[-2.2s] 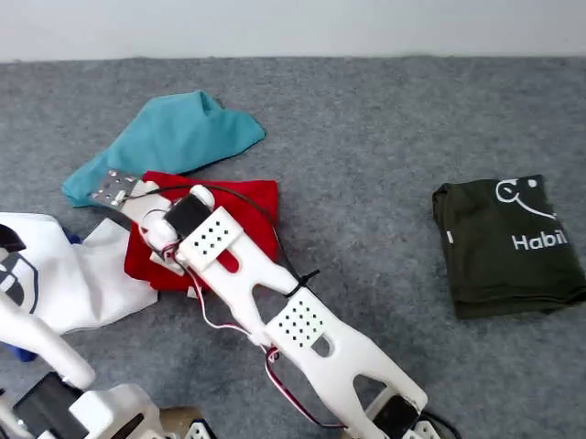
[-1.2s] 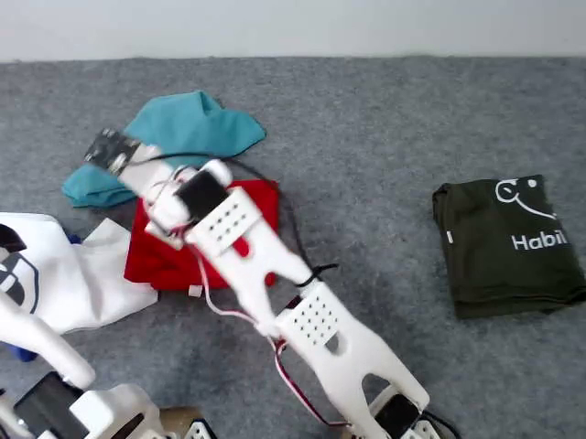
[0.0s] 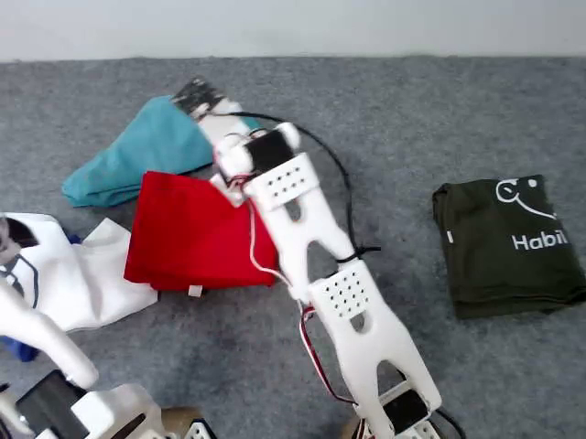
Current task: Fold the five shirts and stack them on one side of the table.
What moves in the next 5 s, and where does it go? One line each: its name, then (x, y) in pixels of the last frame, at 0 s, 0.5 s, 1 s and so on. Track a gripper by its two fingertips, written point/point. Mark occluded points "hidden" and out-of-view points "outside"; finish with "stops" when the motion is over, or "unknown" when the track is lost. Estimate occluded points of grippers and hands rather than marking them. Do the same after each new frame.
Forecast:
folded red shirt: (204, 232) (205, 232) (206, 232) (206, 232) (206, 232) (210, 231) (231, 223) (251, 216) (277, 207) (300, 198) (300, 198)
left gripper: (2, 279)/(37, 243) (15, 274)/(54, 243) (28, 269)/(71, 243) (38, 265)/(84, 242) (38, 265)/(84, 242) (38, 265)/(84, 242) (38, 265)/(84, 242) (38, 265)/(84, 242) (38, 265)/(84, 242) (48, 264)/(95, 243) (92, 260)/(143, 251)
right gripper: (236, 198)/(251, 185) (247, 201)/(261, 187) (258, 204)/(270, 190) (267, 208)/(278, 194) (266, 213)/(276, 203) (270, 216)/(278, 209) (293, 210)/(301, 203) (315, 204)/(323, 197) (343, 198)/(351, 192) (367, 198)/(377, 192) (364, 211)/(378, 204)

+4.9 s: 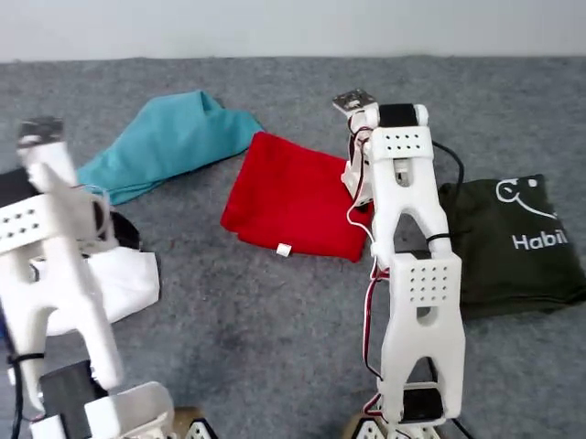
left gripper: (87, 258)/(137, 247) (112, 268)/(165, 268) (112, 268)/(165, 268) (151, 255)/(204, 261) (174, 254)/(227, 264) (174, 264)/(228, 277) stops
right gripper: (364, 209)/(377, 201) (363, 221)/(383, 215) (353, 221)/(374, 215) (344, 219)/(365, 212) (339, 218)/(360, 210) (339, 212)/(360, 205) (341, 199)/(362, 192) (444, 195)/(465, 195) (451, 198)/(472, 198) (383, 210)/(402, 201) (428, 220)/(448, 210)

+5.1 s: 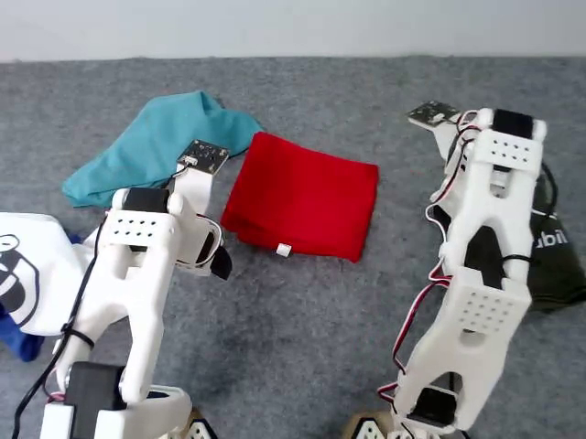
folded red shirt: (300, 198) (300, 198) (300, 198) (300, 198) (300, 198) (300, 198) (300, 198) (330, 185) (359, 171) (407, 185) (460, 205)
left gripper: (174, 265)/(227, 278) (174, 265)/(227, 278) (130, 268)/(182, 268) (106, 273)/(157, 267) stops
right gripper: (443, 221)/(463, 212) (378, 218)/(398, 210) (277, 220)/(297, 210) (247, 234)/(266, 221) (335, 183)/(357, 176) (349, 227)/(369, 219) (348, 229)/(359, 223) (380, 204)/(390, 200) (411, 179)/(421, 177) (460, 197)/(469, 198) (514, 226)/(521, 231)

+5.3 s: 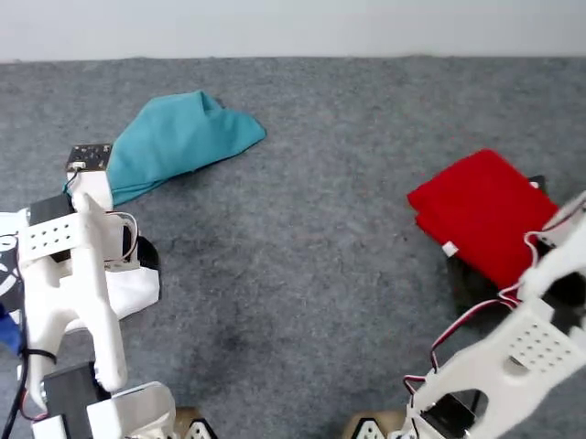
folded red shirt: (492, 218) (492, 228) (492, 238) stops
white printed shirt: (66, 273) (66, 273) (66, 273) (66, 273) (66, 273) (66, 273) (66, 273) (66, 273) (77, 270) (130, 252) (183, 234)
dark blue shirt: (27, 306) (27, 306) (27, 306) (27, 306) (27, 306) (27, 306) (27, 306) (27, 306) (35, 303) (71, 288) (107, 273)
left gripper: (106, 273)/(157, 269) (111, 273)/(162, 270) (116, 273)/(168, 272) (116, 273)/(168, 271) (116, 273)/(168, 271) (116, 273)/(168, 271) (35, 258)/(77, 240) (2, 307)/(18, 285) (21, 287)/(36, 279) (73, 236)/(88, 227) (125, 184)/(140, 175)
right gripper: (546, 243)/(552, 251) (526, 262)/(534, 269) (505, 280)/(516, 287) (488, 254)/(501, 260) (470, 227)/(487, 232) (452, 201)/(472, 205) (471, 166)/(491, 167) (428, 180)/(448, 177) (425, 187)/(445, 183) (415, 196)/(434, 190) (405, 205)/(423, 198)

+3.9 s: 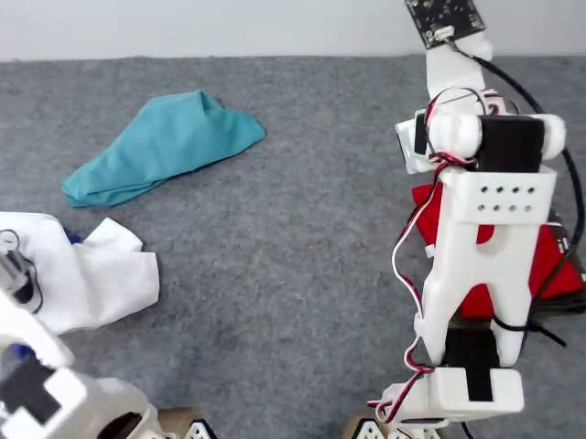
white printed shirt: (66, 273) (119, 256) (173, 238) (146, 240) (39, 289) (55, 276) (69, 271) (74, 272) (79, 273) (82, 271) (79, 267)
dark blue shirt: (27, 306) (64, 291) (100, 276) hidden (4, 361) (41, 337) (48, 326) (46, 319) (44, 314) (44, 312) (43, 308)
left gripper: (11, 297)/(26, 289) (63, 246)/(77, 237) (115, 194)/(129, 185) (111, 186)/(127, 177) outside (7, 258)/(23, 247) (24, 255)/(44, 245) (44, 251)/(70, 242) (61, 254)/(91, 247) (71, 264)/(96, 258) (60, 240)/(82, 231)
right gripper: (427, 185)/(447, 181) (417, 194)/(436, 189) (407, 203)/(425, 196) (403, 207)/(421, 199) (393, 210)/(411, 202) (374, 221)/(392, 211) (368, 227)/(386, 217) (366, 233)/(384, 223) stops

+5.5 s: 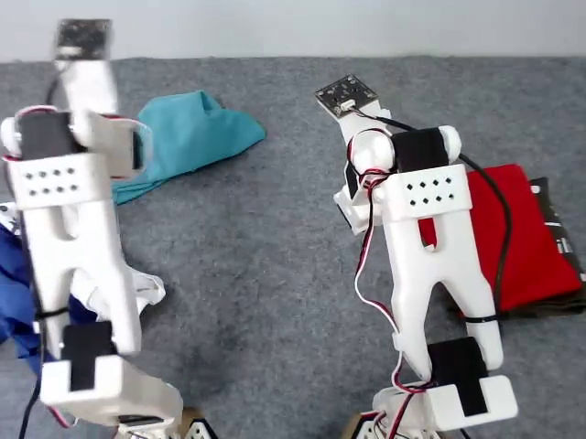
white printed shirt: (81, 262) (81, 262) (84, 263) (87, 264) (94, 263) (118, 253) (122, 255) (122, 259) (123, 258) (143, 247) (219, 207)
dark blue shirt: (42, 306) (42, 306) (42, 306) (42, 306) (42, 305) (44, 301) (45, 301) (46, 302) (46, 302) (51, 302) (70, 303)
left gripper: (112, 187)/(139, 181) (53, 256)/(81, 245) (65, 260)/(88, 251) (77, 264)/(95, 257) (97, 262)/(111, 257) (150, 234)/(164, 232) (116, 239)/(133, 234) (71, 249)/(92, 241) outside outside outside
right gripper: (365, 235)/(384, 225) (365, 235)/(384, 225) (364, 239)/(382, 229) (363, 242)/(381, 232) (362, 245)/(380, 235) (362, 245)/(380, 235) (336, 250)/(353, 238) (282, 260)/(297, 245) (172, 279)/(183, 261) (182, 244)/(190, 235) (269, 167)/(278, 160)

